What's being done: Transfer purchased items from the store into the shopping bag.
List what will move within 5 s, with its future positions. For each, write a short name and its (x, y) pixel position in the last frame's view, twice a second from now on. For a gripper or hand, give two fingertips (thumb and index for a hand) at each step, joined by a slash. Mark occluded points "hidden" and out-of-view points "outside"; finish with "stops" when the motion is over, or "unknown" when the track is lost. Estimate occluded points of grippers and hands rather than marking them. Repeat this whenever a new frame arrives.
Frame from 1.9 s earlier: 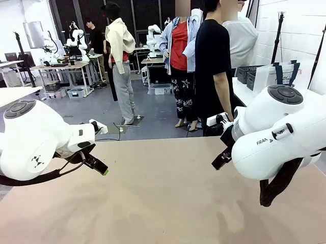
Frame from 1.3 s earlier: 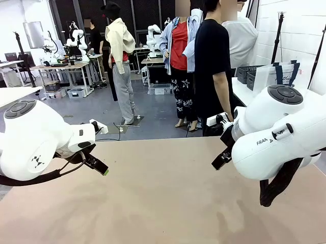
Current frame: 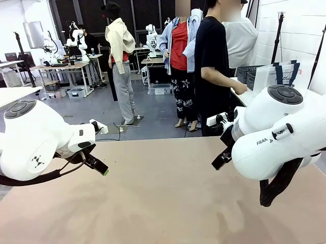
white shopping bag with navy handles: (279, 82) (279, 82) (280, 82) (282, 81) (270, 75) (258, 69) (234, 75) (202, 90) (176, 111) (160, 126) (160, 152)
hand on the left: (247, 88)/(246, 92) (256, 89)/(260, 91) (259, 89)/(262, 92) (259, 87)/(262, 90) (247, 85)/(248, 90) (236, 83)/(233, 89) (215, 87)/(213, 94) (187, 95)/(187, 103) (171, 104)/(172, 112) (154, 113)/(155, 121) (151, 128)/(151, 137)
hand on the right: outside (238, 81)/(241, 83) (241, 84)/(245, 87) (244, 85)/(249, 88) (242, 88)/(245, 90) (239, 90)/(242, 93) (228, 96)/(230, 100) (212, 103)/(212, 110) (193, 123)/(195, 127) (179, 135)/(181, 139) (178, 151)/(181, 155)

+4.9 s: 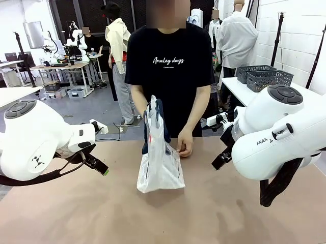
white shopping bag with navy handles: (160, 150) (162, 160) stops
hand on the left: (151, 127)/(151, 136) (152, 130)/(151, 139) (160, 132)/(155, 140) (159, 129)/(153, 135) (148, 122)/(145, 129) (153, 125)/(150, 133) (168, 129)/(165, 136) (183, 132)/(180, 140) (199, 133)/(195, 140) (215, 131)/(211, 136) (227, 128)/(221, 132)
hand on the right: (178, 150)/(180, 155) (179, 155)/(182, 159) (189, 142)/(193, 145) (203, 130)/(205, 134) (212, 124)/(214, 130) (211, 122)/(213, 129) outside outside outside (244, 77)/(242, 84) (253, 75)/(251, 86)
robot's left gripper: (106, 174)/(90, 164) (106, 174)/(90, 164) (106, 174)/(90, 164) (106, 174)/(90, 164) (110, 174)/(95, 165) (108, 152)/(93, 146) (121, 124)/(105, 123) (126, 121)/(109, 122) (125, 115)/(107, 118) (128, 111)/(110, 116) (131, 111)/(113, 117)
robot's right gripper: (232, 156)/(215, 168) (232, 156)/(215, 168) (232, 156)/(215, 168) (232, 156)/(215, 168) (224, 158)/(207, 169) (217, 132)/(201, 142) (195, 108)/(180, 117) (184, 104)/(169, 113) (184, 102)/(166, 109) (178, 103)/(158, 110) (178, 102)/(158, 110)

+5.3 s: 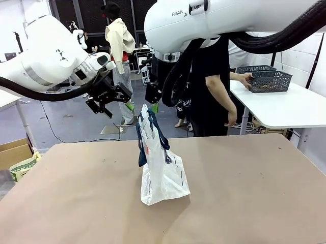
gray plastic basket: (268, 82) (266, 79) (262, 78) (258, 79) (255, 85) (244, 97) (229, 112) (233, 121) (235, 131) (237, 141) (242, 152)
black stapler: hidden hidden hidden hidden hidden hidden hidden hidden hidden (234, 140) (239, 148)
yellow tape measure: hidden hidden hidden hidden hidden hidden (216, 116) (217, 124) (217, 132) (218, 141) (222, 147)
brown spiral notebook: hidden hidden hidden hidden hidden hidden hidden hidden hidden (230, 149) (234, 158)
white pen: hidden hidden hidden hidden hidden hidden hidden hidden hidden (244, 150) (250, 164)
white marker: hidden hidden hidden hidden hidden hidden hidden hidden hidden (236, 135) (238, 142)
hand on the left: (234, 124)/(226, 126) (243, 91)/(244, 101) (245, 71)/(252, 86) (236, 72)/(244, 85) (234, 74)/(235, 89) (221, 83)/(218, 100) (202, 96)/(200, 112) (206, 100)/(203, 118) (208, 106)/(204, 124) (211, 113)/(205, 131) (212, 121)/(207, 140)
hand on the right: (252, 75)/(251, 86) (247, 72)/(248, 81) (241, 71)/(244, 79) (235, 71)/(238, 79) (232, 74)/(231, 82) (227, 82)/(224, 90) (219, 93)/(218, 101) (227, 99)/(223, 108) (232, 106)/(226, 115) (236, 112)/(229, 121) (238, 119)/(229, 128)
robot's left gripper: (132, 110)/(112, 117) (132, 116)/(112, 124) (133, 116)/(113, 123) (138, 114)/(119, 123) (133, 118)/(112, 127) (139, 125)/(117, 137) (142, 126)/(121, 140) (144, 119)/(124, 133) (145, 123)/(125, 137) (146, 127)/(132, 137) (143, 130)/(137, 134)
robot's right gripper: (174, 105)/(154, 112) (167, 105)/(147, 111) (166, 105)/(146, 111) (169, 107)/(148, 113) (169, 107)/(149, 111) (165, 108)/(145, 112) (164, 115)/(144, 119) (165, 116)/(145, 119) (165, 117)/(145, 120) (162, 119)/(148, 122) (157, 121)/(153, 122)

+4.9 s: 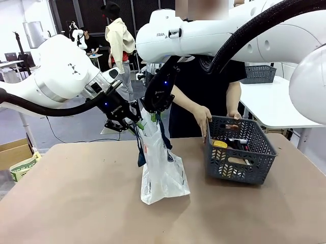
white shopping bag with navy handles: (162, 160) (164, 151) (156, 143) (155, 148) (156, 148) (158, 147) stops
gray plastic basket: (239, 150) (250, 158) (256, 162) stops
black stapler: (237, 147) (245, 154) (250, 156) (250, 156) (250, 156) (251, 157) (251, 155) (244, 144) (222, 121) (214, 114) (209, 112)
red-handled screwdriver: (230, 149) (239, 158) (243, 161) (243, 161) (244, 161) (244, 162) (244, 162) (243, 162) (243, 162) (252, 159) (260, 149)
black pen: hidden (256, 159) (259, 160) (259, 160) (260, 160) (260, 161) (260, 161) (260, 161) (260, 161) (263, 160) (265, 152)
yellow tape measure: (220, 145) (229, 154) (232, 157) stops
brown spiral notebook: (233, 157) (241, 163) (246, 166) stops
white pen: (247, 162) (261, 173) (268, 177) stops
white marker: (237, 141) (243, 145) (246, 147) (246, 147) (247, 148) (247, 148) (247, 149) (246, 149) (246, 149) (245, 148) (243, 148)
black marker: (247, 149) (256, 155) (260, 157) (260, 157) (260, 157) (260, 157) (260, 157) (260, 157) (260, 157) hidden hidden
hand on the left: (211, 119)/(205, 138) (216, 129)/(212, 146) (220, 132)/(214, 149) (217, 128)/(214, 140) (217, 127)/(215, 139) (218, 127)/(217, 137) (225, 121)/(222, 131) (231, 117)/(232, 128) (225, 111)/(229, 119) (219, 108)/(225, 116) (214, 106)/(219, 114)
hand on the right: (237, 118)/(228, 127) (242, 123)/(233, 133) (244, 124)/(236, 135) (248, 123)/(251, 128) (247, 134)/(258, 139) (243, 146)/(262, 151) (241, 152)/(261, 155) (245, 142)/(259, 152) (240, 145)/(267, 156) (247, 151)/(269, 158) (254, 149)/(270, 152)
robot's left gripper: (143, 129)/(136, 134) (139, 134)/(139, 135) (126, 133)/(126, 134) (114, 144)/(114, 144) (118, 143)/(117, 143) (124, 143)/(124, 143) (127, 141)/(126, 141) stops
robot's right gripper: (158, 121)/(152, 122) (157, 117)/(157, 117) (175, 113)/(175, 113) (186, 118)/(186, 118) stops

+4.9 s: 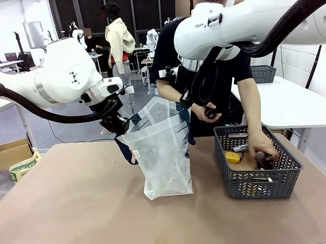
black stapler: (210, 113) (203, 107) (190, 98) (158, 91) (140, 85) (147, 110) (154, 137) (162, 164) (166, 180) stops
red-handled screwdriver: (260, 157) (260, 118) hidden (169, 89) (156, 99) (158, 119) (161, 147) (163, 174) (165, 191) stops
black pen: (266, 160) (263, 121) hidden (164, 89) (150, 85) (153, 121) hidden hidden hidden hidden hidden
yellow tape measure: (233, 158) (233, 158) (233, 158) (233, 158) (233, 158) (233, 158) (233, 158) (233, 158) (233, 158) (233, 157) (232, 150)
white pen: (268, 177) (268, 177) (268, 177) (268, 177) (268, 177) (268, 177) (269, 177) (270, 177) (270, 177) (268, 175) (260, 159)
yellow and black utility knife: (262, 168) (262, 168) (262, 168) (262, 168) (262, 168) (262, 168) (262, 168) (261, 168) (261, 168) (260, 167) (256, 164)
hand on the left: (215, 107)/(221, 115) (208, 102)/(213, 108) (193, 93)/(194, 101) (164, 86)/(156, 95) (139, 77)/(138, 87) (150, 100)/(141, 118) (155, 88)/(149, 102) (160, 76)/(158, 87) (190, 89)/(191, 97) (238, 131)/(236, 141) (240, 145)/(236, 153)
hand on the right: (254, 157)/(270, 160) (255, 119)/(268, 123) (223, 96)/(228, 102) (167, 81)/(167, 95) (154, 88)/(160, 102) (154, 117)/(165, 118) (178, 110)/(188, 114) (202, 104)/(210, 109) (238, 132)/(250, 135) (244, 165)/(267, 166) (241, 160)/(259, 161)

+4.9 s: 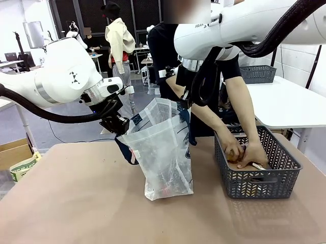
yellow tape measure: (232, 157) (231, 124) (176, 91) (159, 130) (162, 164) (161, 164) (160, 164) (160, 164) hidden hidden hidden
brown spiral notebook: (247, 166) (248, 143) (222, 96) (177, 71) (144, 66) (131, 62) (134, 69) (151, 107) (157, 145) (158, 155) (158, 155)
white pen: (260, 167) (263, 128) hidden (170, 53) (162, 50) (154, 74) (151, 100) hidden hidden hidden hidden
yellow and black utility knife: (256, 164) hidden hidden hidden (155, 43) (154, 74) (152, 105) hidden hidden hidden hidden
white marker: (242, 148) (234, 151) stops
black marker: hidden (237, 158) (238, 157) (238, 157) (238, 157) (238, 157) (238, 157) (238, 157) (238, 157) (241, 159) (246, 160)
hand on the left: (241, 151)/(237, 159) (235, 121)/(231, 128) (177, 87)/(175, 95) (138, 70)/(147, 88) (127, 76)/(135, 93) (115, 66)/(119, 77) (115, 50)/(121, 60) (139, 77)/(146, 83) (158, 77)/(162, 81) (175, 61)/(178, 66) (217, 121)/(216, 128)
hand on the right: (239, 167)/(258, 167) (250, 135)/(264, 136) (226, 85)/(231, 89) (186, 56)/(181, 64) (159, 45)/(151, 52) (153, 71)/(152, 77) (153, 95)/(157, 102) (181, 89)/(186, 98) (222, 125)/(236, 134) (235, 152)/(252, 162) (243, 158)/(254, 166)

